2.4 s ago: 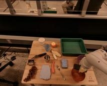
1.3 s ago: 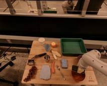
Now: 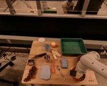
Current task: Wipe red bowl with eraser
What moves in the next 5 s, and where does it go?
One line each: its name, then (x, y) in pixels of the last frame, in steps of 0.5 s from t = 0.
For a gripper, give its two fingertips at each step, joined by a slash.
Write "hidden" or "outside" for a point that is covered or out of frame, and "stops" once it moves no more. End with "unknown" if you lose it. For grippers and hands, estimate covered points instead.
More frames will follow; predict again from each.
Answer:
black eraser: (77, 74) (78, 74) (80, 73) (81, 72) (78, 74) (75, 75) (75, 75) (75, 75) (75, 75) (77, 76) (79, 76)
robot's right gripper: (76, 73)/(76, 70) (79, 74)/(79, 72) (83, 73)/(83, 70) (81, 70)/(81, 68) (76, 70)/(77, 67) (75, 73)/(75, 71) (75, 73)/(75, 71) (75, 73)/(75, 71) (75, 73)/(75, 71) (76, 74)/(76, 72) (80, 74)/(80, 71)

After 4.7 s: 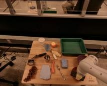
black eraser: (78, 76) (79, 75) (75, 74) (69, 73) (72, 77) (76, 75) (77, 72) (76, 73) (75, 73) (78, 72) (80, 71)
robot's right gripper: (77, 74)/(78, 72) (80, 73)/(81, 71) (75, 72)/(75, 69) (68, 72)/(68, 69) (71, 75)/(72, 73) (75, 73)/(75, 71) (77, 68)/(77, 66) (74, 70)/(75, 67) (75, 71)/(75, 69) (78, 69)/(78, 67) (80, 69)/(81, 67)

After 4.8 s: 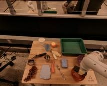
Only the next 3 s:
black eraser: (80, 71) (80, 71) (79, 73) (78, 75) stops
robot's right gripper: (80, 69)/(81, 67) (80, 71)/(81, 66) (80, 74)/(82, 63) stops

